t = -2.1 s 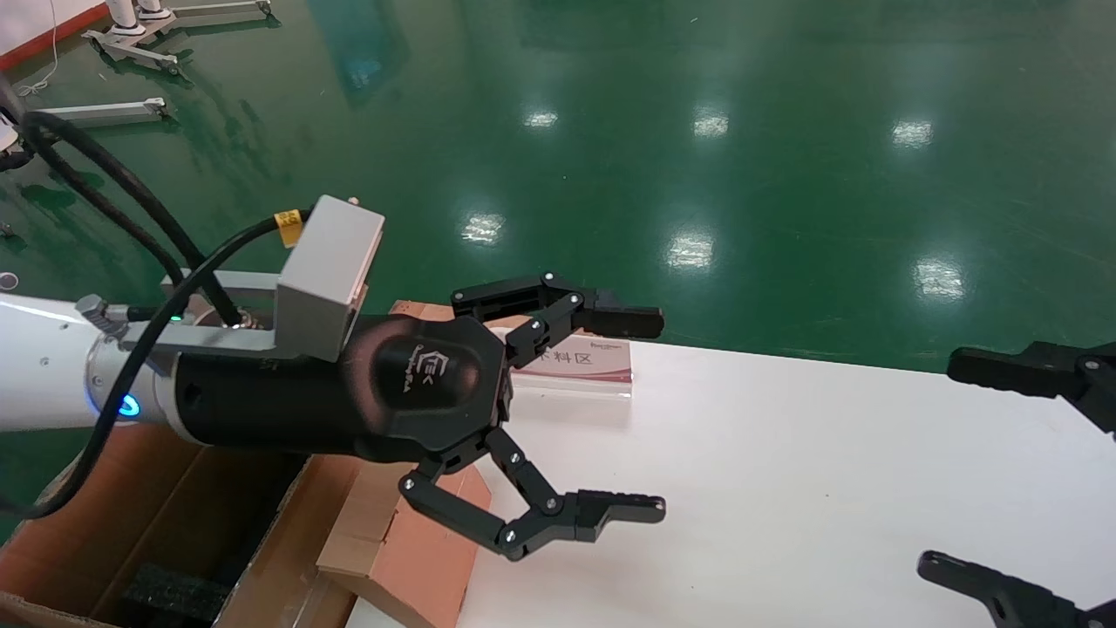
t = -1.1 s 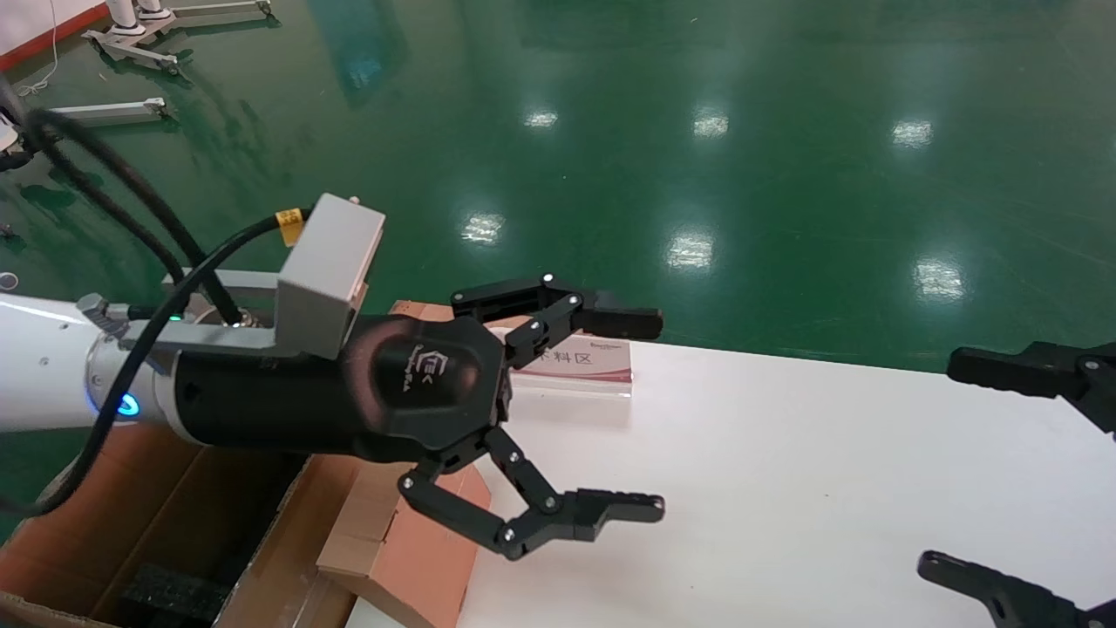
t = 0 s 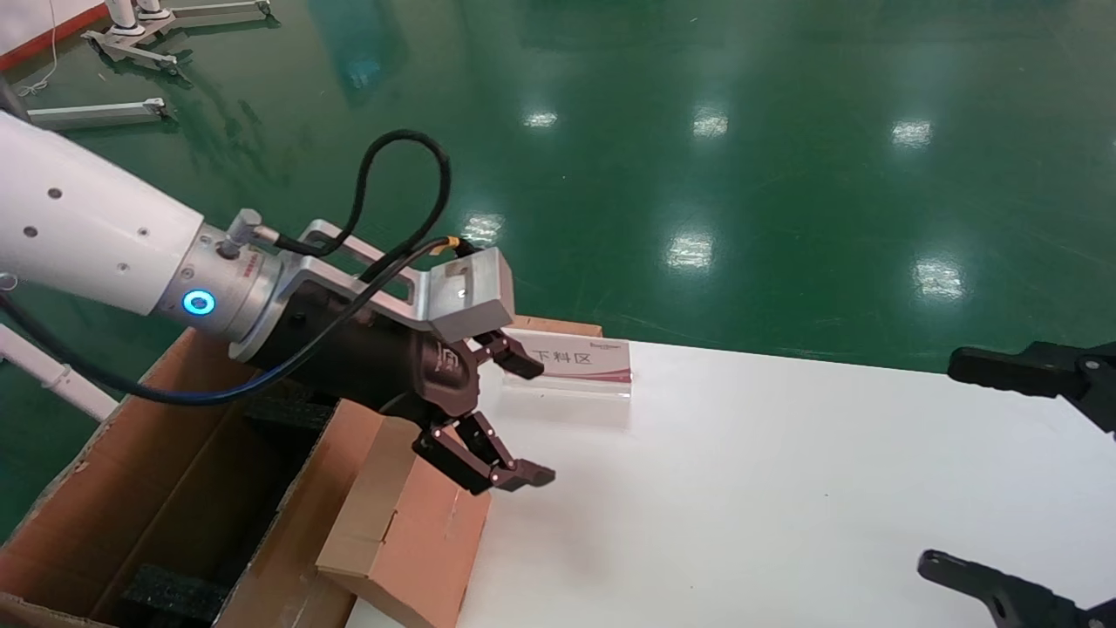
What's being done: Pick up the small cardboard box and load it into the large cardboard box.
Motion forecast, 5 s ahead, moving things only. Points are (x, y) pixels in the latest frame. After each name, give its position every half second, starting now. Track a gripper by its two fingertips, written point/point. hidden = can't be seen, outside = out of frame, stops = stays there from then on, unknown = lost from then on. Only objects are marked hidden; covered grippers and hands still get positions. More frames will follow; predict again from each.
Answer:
small cardboard box: (412, 515) (412, 515) (412, 515) (412, 515) (412, 515) (410, 515) (408, 516) (406, 516) (403, 516) (397, 512) (345, 423)
robot's left gripper: (552, 492)/(554, 399) (539, 504)/(533, 417) (496, 513)/(481, 432) (436, 526)/(417, 450) (399, 549)/(377, 475) (402, 570)/(378, 498) (401, 565)/(376, 497) (401, 563)/(376, 497) (401, 559)/(380, 504) (398, 547)/(387, 519) (416, 506)/(410, 491)
robot's right gripper: (1067, 593)/(1082, 401) (1067, 593)/(1082, 401) (1067, 593)/(1082, 401) (1067, 593)/(1082, 401) (1067, 593)/(1082, 401) (1067, 593)/(1082, 401) (1067, 593)/(1082, 401) (1065, 591)/(1081, 401) (1049, 567)/(1064, 411) (1026, 518)/(1035, 438) (1021, 485)/(1024, 463)

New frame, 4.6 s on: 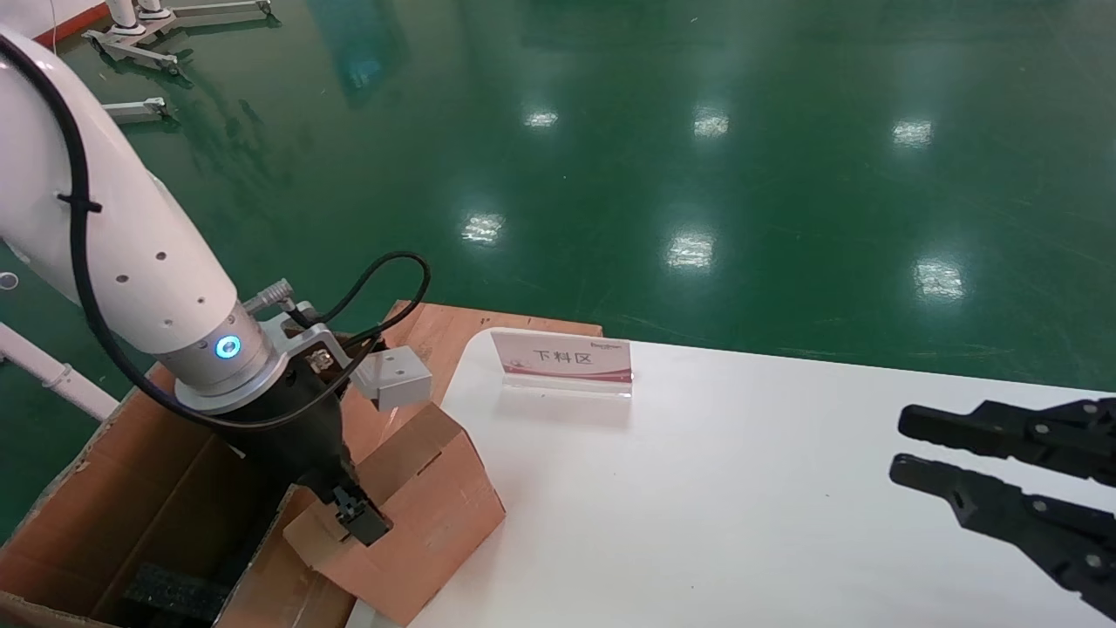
small cardboard box: (396, 511) (332, 401) (269, 290) (206, 180) (87, 382) (120, 452) (152, 420) (176, 434) (175, 439) (157, 442) (152, 438)
robot's left gripper: (399, 544)/(390, 520) (422, 483)/(416, 468) (374, 313)/(365, 300) (224, 232)/(214, 220) (115, 380)/(109, 373) (123, 453)/(118, 448) (164, 431)/(158, 427) (199, 439)/(194, 436) (185, 440)/(180, 436) (163, 439)/(157, 436) (156, 437)/(150, 434)
robot's right gripper: (1024, 509)/(1032, 444) (1021, 482)/(1023, 466) (1021, 479)/(1023, 469) (1021, 488)/(1025, 461) (1028, 525)/(1039, 433) (1053, 573)/(1068, 408) (1066, 591)/(1082, 400) stops

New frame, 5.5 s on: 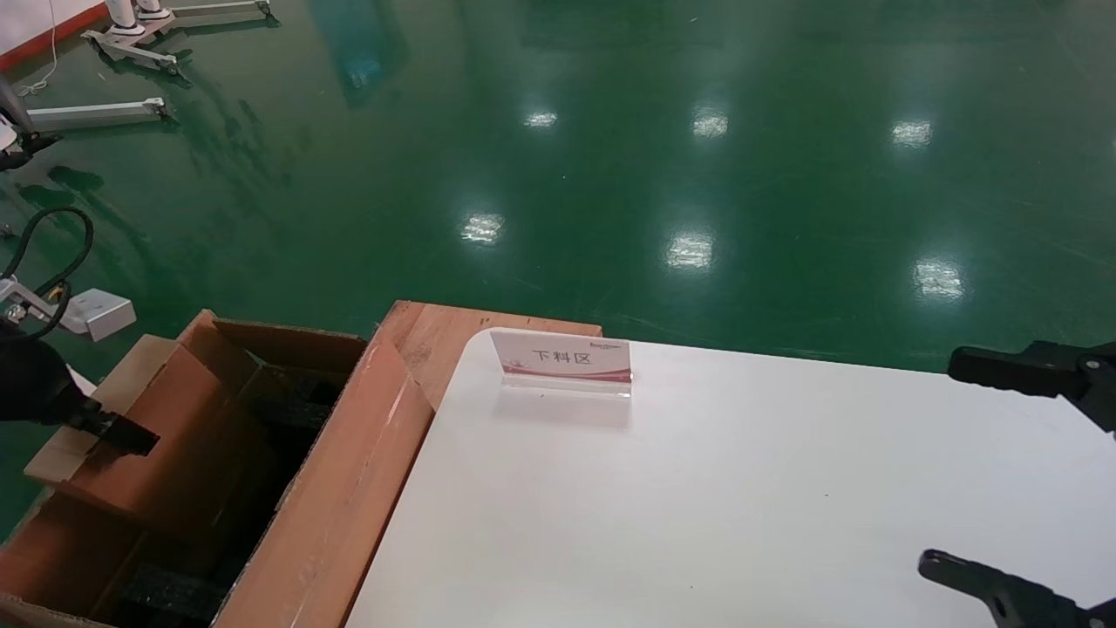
small cardboard box: (157, 447) (158, 461) (160, 467) (160, 471) (155, 470) (151, 461) (186, 488) (230, 524) (248, 539) stops
robot's left gripper: (155, 452)/(148, 449) (152, 471)/(146, 468) (154, 476)/(146, 472) (159, 477)/(139, 469) (169, 481)/(127, 462) (175, 474)/(124, 445) (186, 442)/(137, 409) (283, 375)/(252, 334) (366, 377)/(351, 323) (488, 422)/(484, 352) (597, 480)/(603, 382)

